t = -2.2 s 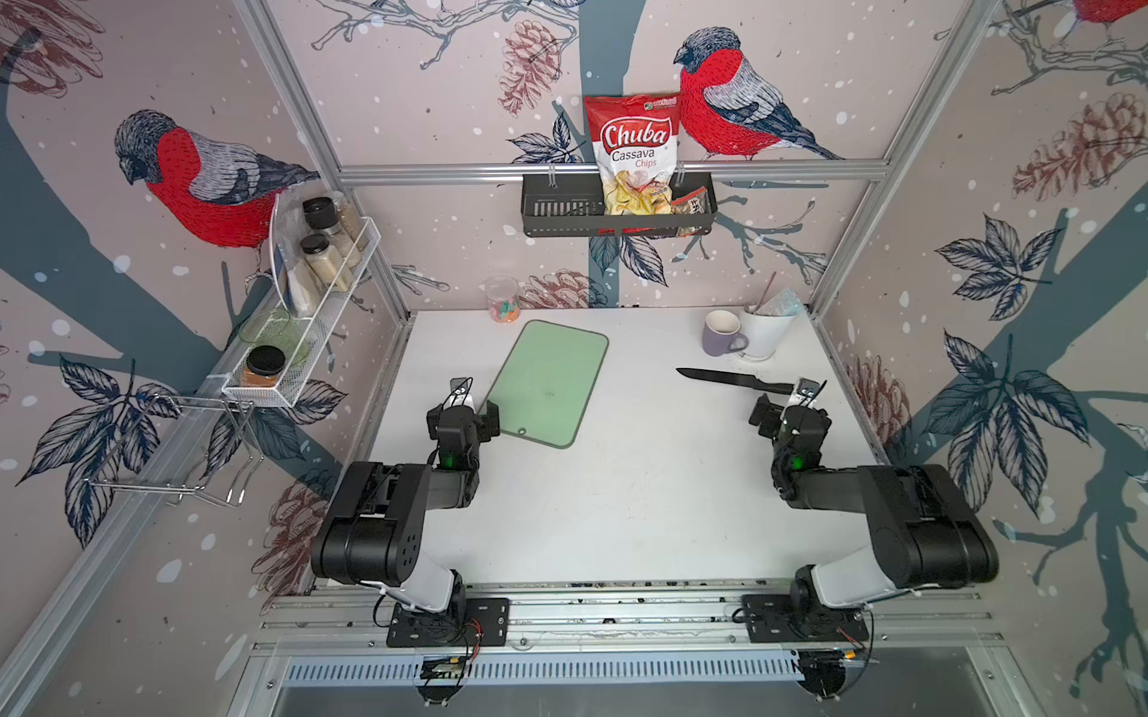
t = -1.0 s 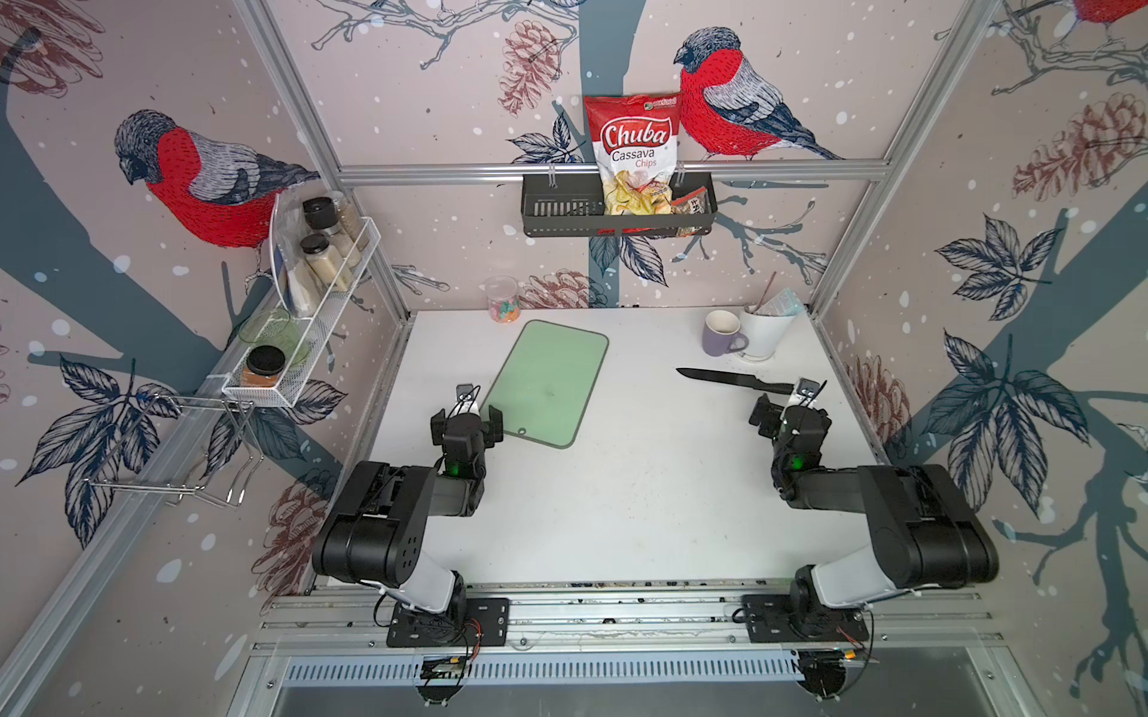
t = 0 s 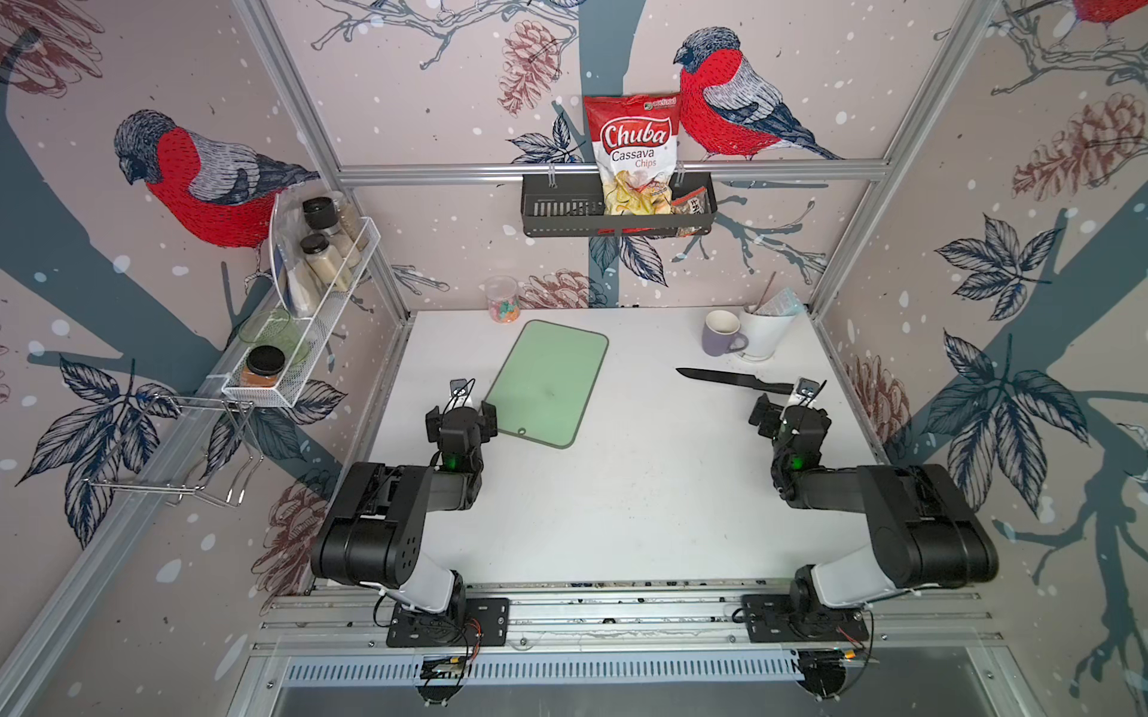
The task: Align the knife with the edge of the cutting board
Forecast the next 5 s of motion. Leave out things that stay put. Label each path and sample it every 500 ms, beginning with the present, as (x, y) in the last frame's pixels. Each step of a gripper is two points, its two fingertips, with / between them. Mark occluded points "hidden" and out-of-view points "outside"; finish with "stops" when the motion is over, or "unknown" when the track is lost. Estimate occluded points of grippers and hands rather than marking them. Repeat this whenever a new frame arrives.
green cutting board: (545, 382) (545, 382) (545, 382) (545, 382) (545, 382) (545, 382) (539, 387) (521, 401) (526, 413) (554, 415) (580, 418)
left gripper: (432, 409)/(486, 403) (436, 407)/(490, 402) (424, 409)/(480, 392) (452, 402)/(487, 405) (501, 395)/(518, 417) (531, 393)/(546, 416) (516, 401)/(530, 425) (483, 407)/(498, 428) (471, 396)/(487, 416) (486, 380)/(502, 402) (504, 382)/(519, 403)
right gripper: (761, 398)/(820, 410) (761, 398)/(820, 410) (745, 380)/(805, 390) (700, 367)/(725, 388) (652, 354)/(653, 381) (616, 331)/(617, 354) (597, 323)/(594, 342) (569, 346)/(571, 367) (581, 370)/(584, 392) (617, 370)/(617, 393) (655, 364)/(651, 389)

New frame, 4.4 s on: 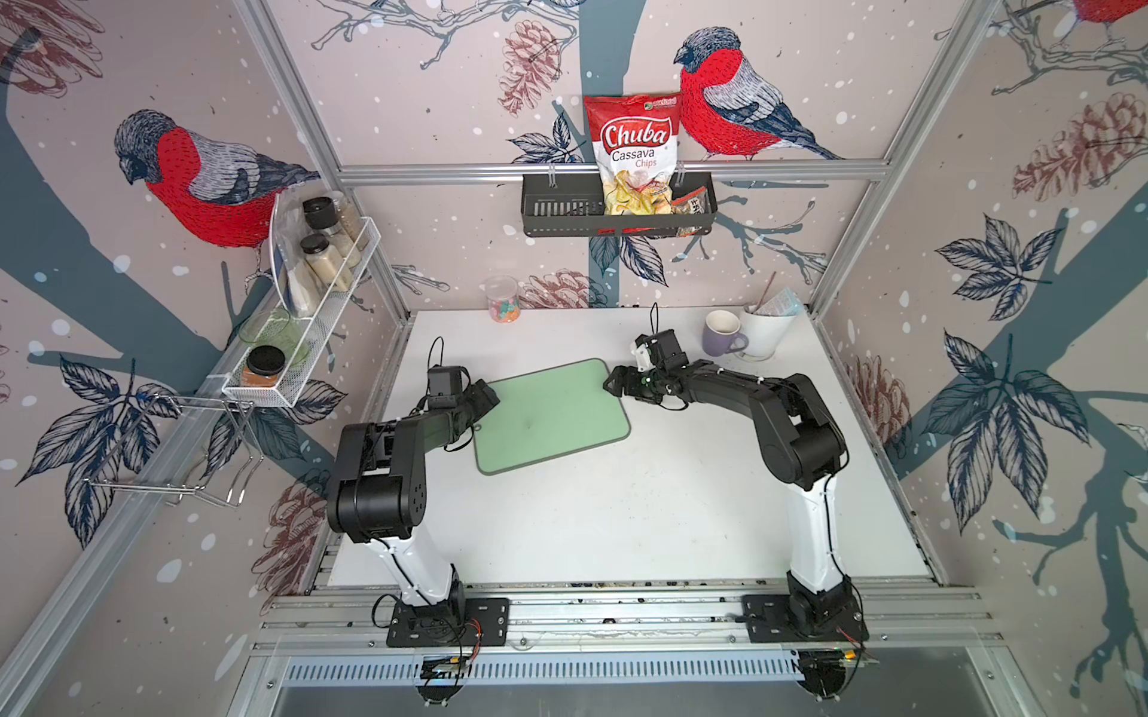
green cutting board: (549, 414) (575, 418) (601, 421) (617, 423) stops
black knife: (739, 380) (739, 380) (739, 380) (739, 380) (739, 380) (736, 380) (718, 394) (712, 401) (708, 407) (696, 425) (687, 442)
left gripper: (483, 380)/(499, 402) (500, 381)/(516, 403) (518, 383)/(533, 404) (526, 388)/(541, 410) (520, 398)/(534, 422) (520, 400)/(534, 425) (522, 397)/(536, 422) (522, 396)/(536, 421) (522, 397)/(536, 422) stops
right gripper: (610, 371)/(610, 394) (648, 366)/(644, 390) (686, 360)/(679, 385) (713, 360)/(709, 385) (724, 369)/(731, 394) (722, 371)/(727, 395) (700, 385)/(705, 410) (697, 402)/(709, 415) (697, 420)/(716, 420) (687, 443)/(706, 442) (677, 463)/(697, 462)

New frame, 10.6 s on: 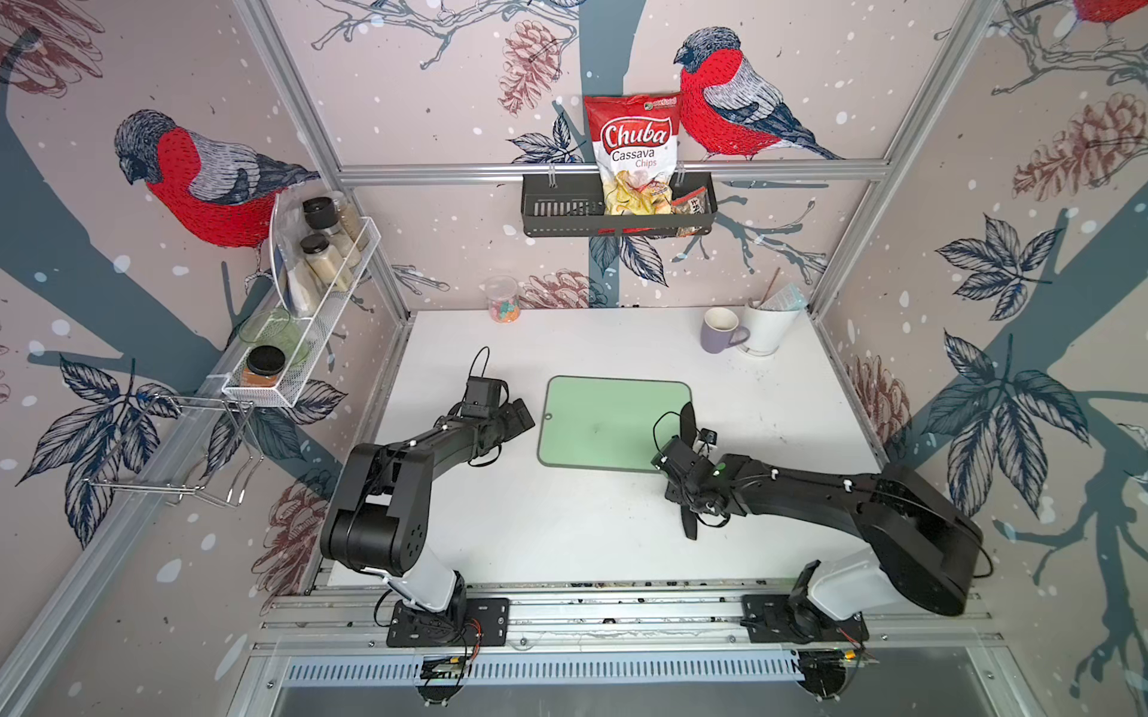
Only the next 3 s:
left gripper: (520, 400)/(535, 425) (520, 400)/(535, 425) (520, 399)/(535, 424) (515, 399)/(532, 422) (489, 404)/(520, 417) (464, 408)/(508, 413) (443, 412)/(499, 409)
right gripper: (676, 488)/(698, 489) (671, 489)/(692, 491) (671, 489)/(693, 491) (680, 485)/(705, 488) (714, 466)/(751, 473) (749, 446)/(797, 457) (777, 430)/(834, 445)

